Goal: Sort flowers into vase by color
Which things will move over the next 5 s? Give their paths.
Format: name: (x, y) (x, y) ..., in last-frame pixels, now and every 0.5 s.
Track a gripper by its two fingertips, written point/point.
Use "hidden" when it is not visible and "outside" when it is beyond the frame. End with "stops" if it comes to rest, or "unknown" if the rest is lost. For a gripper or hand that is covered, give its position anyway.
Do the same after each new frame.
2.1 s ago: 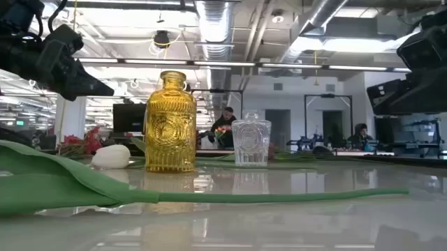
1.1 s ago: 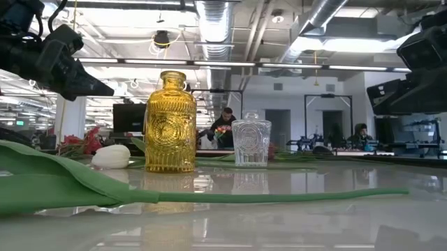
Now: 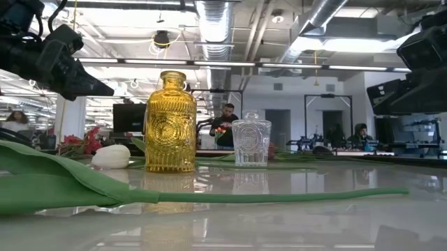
robot's left gripper: (112, 94)/(112, 94) (112, 93)/(112, 93) (120, 47)/(120, 47) (135, 66)/(135, 66) (144, 83)/(144, 82) stops
robot's right gripper: (390, 113)/(374, 115) (390, 113)/(374, 115) (364, 34)/(353, 38) (335, 28)/(328, 31) (369, 94)/(353, 91) outside/(429, 132) outside outside outside outside outside

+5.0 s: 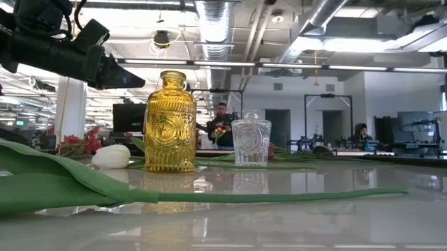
purple flower sprig: hidden (191, 8) (193, 12) (188, 35) (188, 43) stops
robot's left gripper: (143, 84)/(144, 83) (142, 88)/(143, 87) (141, 89)/(143, 89) (141, 90)/(143, 89) (140, 93)/(142, 92) (133, 98)/(136, 95) (73, 94)/(79, 95) outside/(5, 121) outside outside outside
robot's right gripper: outside outside (190, 20)/(190, 23) (196, 31)/(196, 44) (260, 42)/(253, 58) (302, 44)/(284, 62) (304, 72)/(284, 86) (323, 70)/(291, 80) (336, 82)/(302, 90) stops

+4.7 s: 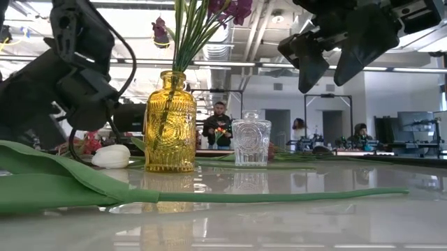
purple flower sprig: hidden hidden (10, 109) (34, 74) (73, 88) (131, 74) (155, 45) (160, 42) (163, 46) (163, 49) (162, 36)
red flower sprig: (82, 144) (91, 145) (99, 146) (114, 144) (111, 144) stops
robot's left gripper: outside outside (29, 125)/(29, 125) (91, 54)/(91, 54) (108, 45)/(108, 45) (148, 29)/(148, 29) (160, 5)/(160, 5) (159, 13)/(159, 13) (166, 10)/(166, 10) (171, 22)/(171, 22) (171, 24)/(172, 24)
robot's right gripper: (337, 83)/(303, 91) (336, 82)/(302, 90) (338, 84)/(304, 92) (330, 88)/(297, 90) (324, 91)/(293, 92) (297, 73)/(283, 60) (272, 48)/(262, 33) (225, 19)/outside (200, 24)/(197, 6) (181, 22)/(178, 4) (178, 28)/(178, 27)

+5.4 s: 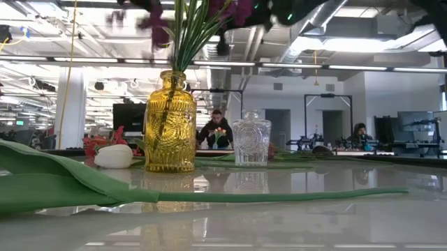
robot's left gripper: (159, 14)/(161, 12) outside outside outside outside outside outside outside outside outside outside
robot's right gripper: (195, 25)/(195, 23) (237, 6)/(237, 7) outside outside outside outside outside outside outside outside outside

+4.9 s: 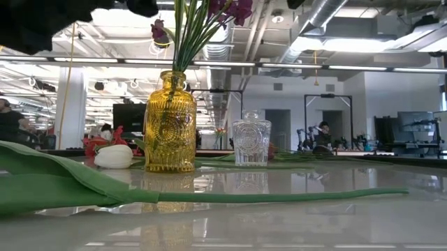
purple flower sprig: hidden (168, 10) (179, 9) (187, 15) (192, 20) (193, 22) (193, 23) (192, 24) stops
robot's left gripper: outside outside (180, 21)/(180, 21) (184, 39)/(184, 39) (186, 45)/(184, 43) (187, 47)/(185, 45) (182, 38)/(179, 37) (142, 56)/(137, 54) (138, 60)/(134, 58) (140, 62)/(137, 60) (138, 68)/(135, 66)
robot's right gripper: outside outside outside outside outside outside (319, 25)/(303, 54) (300, 27)/(276, 61) outside/(254, 14) outside outside

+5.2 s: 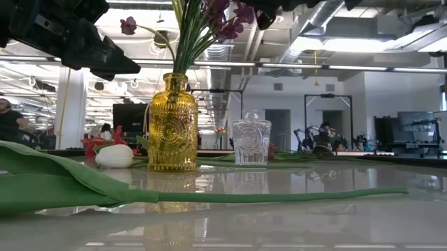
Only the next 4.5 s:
purple flower sprig: (191, 27) (192, 27) (191, 27) (191, 27) (191, 27) (191, 27) (190, 27) (178, 32) (175, 35) (175, 36)
robot's right gripper: outside (290, 34)/(289, 35) outside outside outside (306, 21)/(305, 22) outside outside outside outside

